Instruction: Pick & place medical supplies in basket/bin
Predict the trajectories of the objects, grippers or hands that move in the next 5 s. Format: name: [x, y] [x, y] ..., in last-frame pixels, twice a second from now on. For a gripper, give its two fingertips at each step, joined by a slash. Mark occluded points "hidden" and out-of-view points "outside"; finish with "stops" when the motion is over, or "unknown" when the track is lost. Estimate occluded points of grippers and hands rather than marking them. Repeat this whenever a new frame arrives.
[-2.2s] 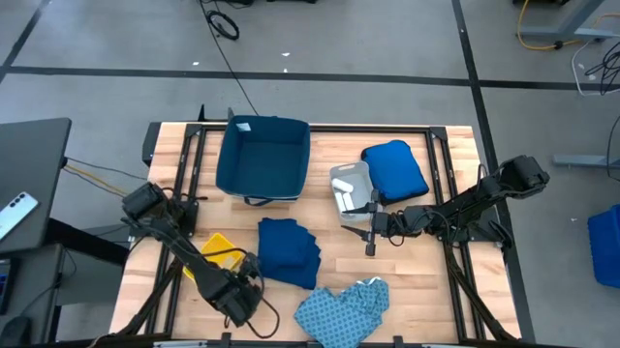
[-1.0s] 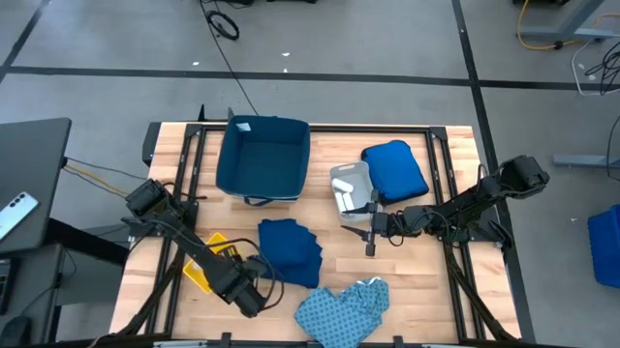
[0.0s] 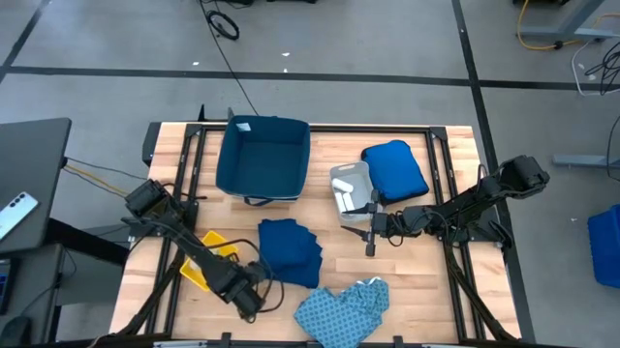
light blue patterned gown: [343, 312] [343, 312] [343, 312] [343, 312] [343, 312] [343, 312] [343, 312] [343, 312] [343, 312] [355, 320] [358, 322]
robot's left gripper: [244, 284]/[247, 293] [255, 286]/[257, 296] [219, 266]/[224, 275] [213, 265]/[218, 274] [212, 268]/[217, 276] [211, 254]/[223, 272] [246, 252]/[254, 273] [263, 263]/[269, 286] [268, 273]/[273, 295] [270, 275]/[275, 297] [272, 272]/[278, 293]
robot's right gripper: [341, 226]/[342, 213] [341, 226]/[342, 213] [341, 226]/[342, 213] [341, 226]/[342, 213] [341, 226]/[342, 213] [341, 226]/[342, 213] [340, 226]/[341, 213] [343, 250]/[342, 238] [354, 302]/[349, 291] [375, 340]/[364, 323] [371, 324]/[365, 304]

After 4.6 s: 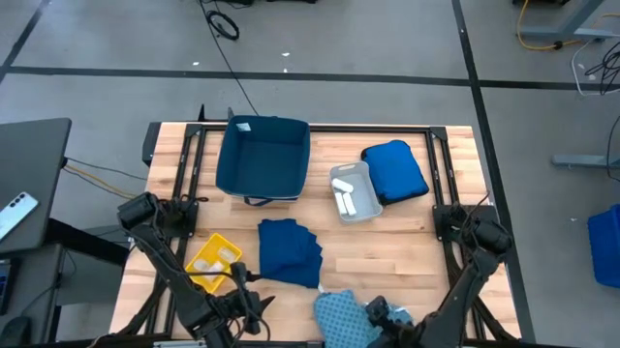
light blue patterned gown: [358, 322] [358, 322] [358, 320] [356, 316] [353, 311] [348, 307] stops
robot's right gripper: [378, 336]/[368, 319] [373, 326]/[367, 306] outside/[374, 327] outside/[370, 338] [365, 316]/[363, 295] [376, 335]/[369, 313] [376, 328]/[371, 307] outside/[362, 338] outside/[357, 345] outside/[353, 336] outside/[349, 332]

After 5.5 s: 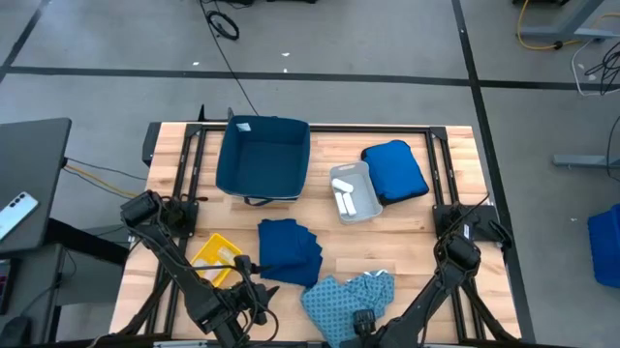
robot's right gripper: outside/[359, 338] outside/[372, 337] outside/[385, 345] outside/[375, 345] outside [384, 336]/[378, 312] [373, 340]/[364, 325] outside/[365, 334] [360, 330]/[351, 316] [352, 323]/[346, 308] [351, 325]/[346, 309]

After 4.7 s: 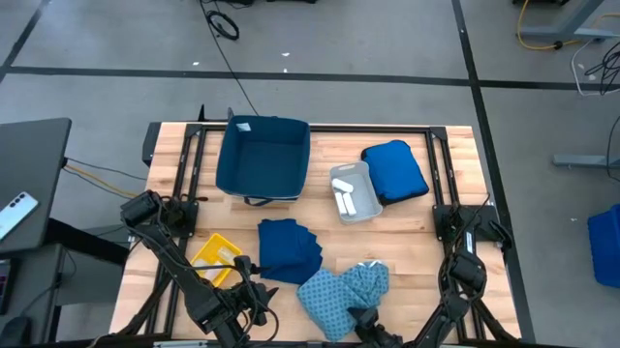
light blue patterned gown: [342, 299] [340, 299] [339, 298] [338, 298] [333, 291] [327, 281] [323, 282] [320, 281] [313, 249] [301, 213] [275, 183]
dark blue folded cloth: [289, 252] [289, 252] [289, 252] [288, 252] [284, 247] [280, 243] stops
robot's left gripper: [273, 267]/[278, 288] [273, 267]/[278, 288] [273, 267]/[279, 288] [273, 268]/[279, 288] [273, 268]/[279, 288] [273, 267]/[279, 288] [273, 267]/[279, 288] [273, 269]/[278, 290] [269, 276]/[274, 297] [258, 296]/[262, 320] [258, 322]/[260, 346]
robot's right gripper: [351, 325]/[347, 309] [349, 326]/[345, 309] [346, 325]/[343, 307] [343, 323]/[342, 305] [343, 320]/[343, 301] [333, 300]/[332, 286] [333, 294]/[333, 293] [335, 299]/[335, 297] [329, 271]/[330, 269] [315, 214]/[316, 212] [274, 205]/[274, 203]

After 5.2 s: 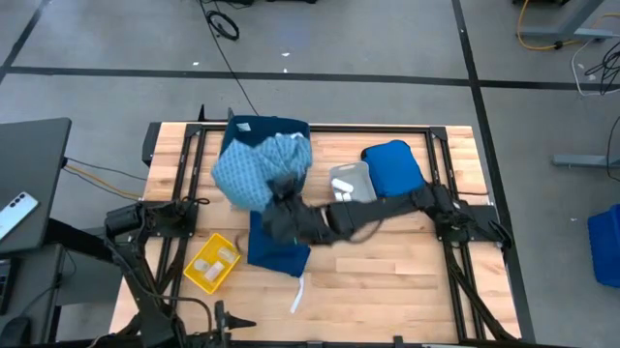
light blue patterned gown: [262, 170] [266, 139] [272, 160] stops
robot's right gripper: [270, 182]/[269, 180] [272, 141]/[272, 139] [282, 170]/[281, 160] [283, 180]/[279, 165] [297, 260]/[289, 243] [291, 269]/[284, 251] [299, 280]/[289, 255] [292, 285]/[285, 262] [283, 283]/[278, 259] [280, 273]/[274, 247] [286, 271]/[282, 247]

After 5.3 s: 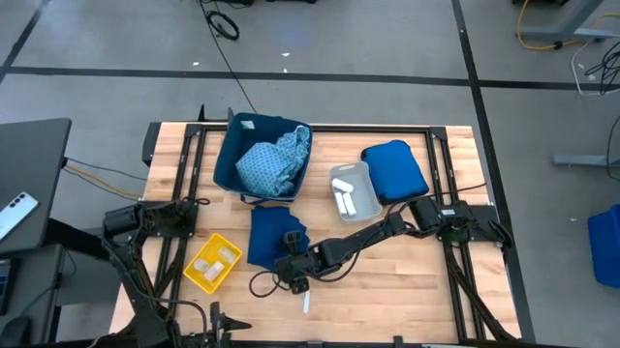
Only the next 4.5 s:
dark blue folded cloth: [277, 239] [279, 238] [292, 245] [284, 221] [270, 189] [263, 163] [263, 151] [265, 147] [262, 140] [262, 140]
robot's right gripper: [287, 271]/[283, 248] [291, 257]/[291, 256] [301, 260]/[301, 259] [301, 246]/[301, 245] [286, 214]/[286, 213] [270, 153]/[270, 151] [273, 144]/[273, 142] [271, 162]/[271, 155] [261, 181]/[265, 164] [266, 272]/[264, 252]

